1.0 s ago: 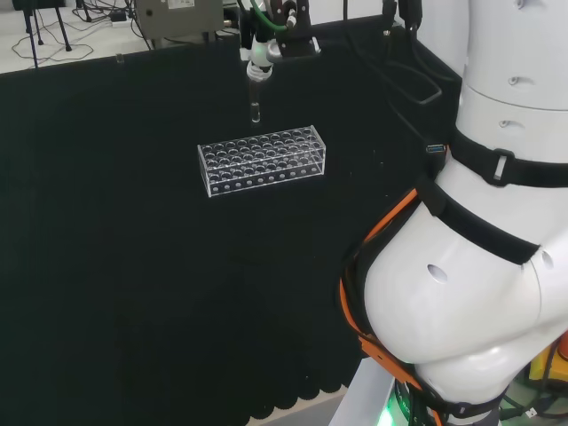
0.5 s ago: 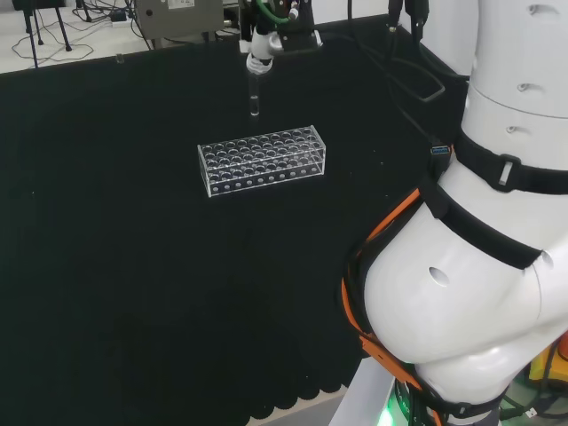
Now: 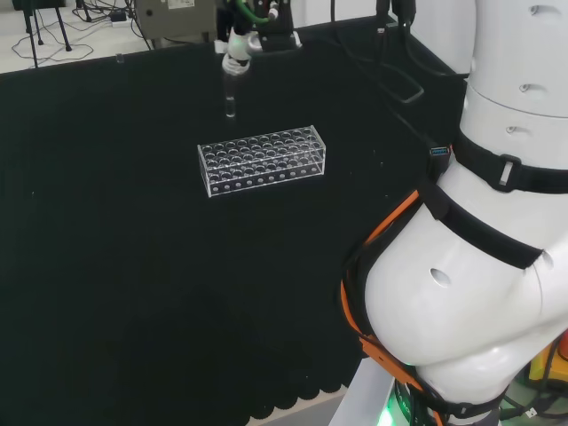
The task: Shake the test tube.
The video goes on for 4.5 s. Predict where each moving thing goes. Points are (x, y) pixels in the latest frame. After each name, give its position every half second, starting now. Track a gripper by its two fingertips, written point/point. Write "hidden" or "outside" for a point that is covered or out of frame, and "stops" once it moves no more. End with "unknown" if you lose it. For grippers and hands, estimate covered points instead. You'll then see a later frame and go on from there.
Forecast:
clear glass test tube: (230, 90) (256, 85) (283, 80) (305, 73) (267, 79) (260, 80) (284, 76) (307, 73) (305, 75) (271, 80)
robot gripper: (233, 73)/(230, 64) (259, 68)/(255, 59) (284, 62)/(280, 53) (306, 57)/(300, 48) (269, 62)/(265, 53) (262, 63)/(258, 54) (285, 60)/(280, 51) (308, 56)/(303, 47) (306, 59)/(301, 50) (273, 64)/(268, 56)

